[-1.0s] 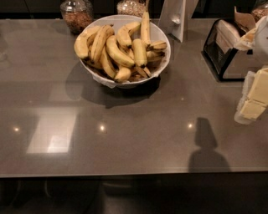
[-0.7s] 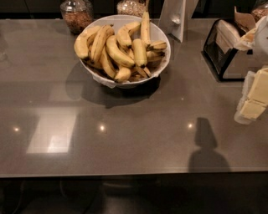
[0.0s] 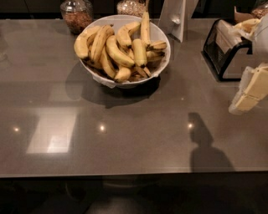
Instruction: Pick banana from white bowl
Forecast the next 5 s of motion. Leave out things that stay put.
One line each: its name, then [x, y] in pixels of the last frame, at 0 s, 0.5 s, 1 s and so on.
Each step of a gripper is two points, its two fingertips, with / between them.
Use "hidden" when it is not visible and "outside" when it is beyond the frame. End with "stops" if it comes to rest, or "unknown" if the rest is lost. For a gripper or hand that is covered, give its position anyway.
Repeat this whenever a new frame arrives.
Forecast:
robot gripper: [233, 28]/[233, 111] [214, 8]/[215, 86] [210, 1]/[209, 75] [209, 0]/[207, 73] [191, 0]/[193, 72] [173, 6]/[180, 67] [164, 22]/[170, 56] [160, 25]/[164, 56] [156, 28]/[159, 55] [156, 30]/[157, 55] [155, 35]/[156, 53]

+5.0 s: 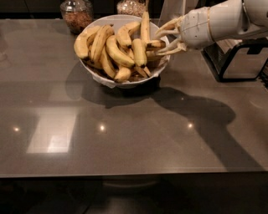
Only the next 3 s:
brown-spotted banana: [150, 46] [151, 45] [156, 40] [164, 36] [175, 34] [188, 33] [200, 32]
long-stemmed yellow banana: [145, 29] [145, 29] [146, 30] [147, 31] [149, 35] [149, 40] [149, 40]
robot gripper: [155, 35]/[156, 53] [155, 34]/[157, 51] [158, 28]/[162, 43] [166, 22]/[171, 35] [177, 20]/[183, 32] [193, 16]/[198, 30] [206, 12]/[211, 27]

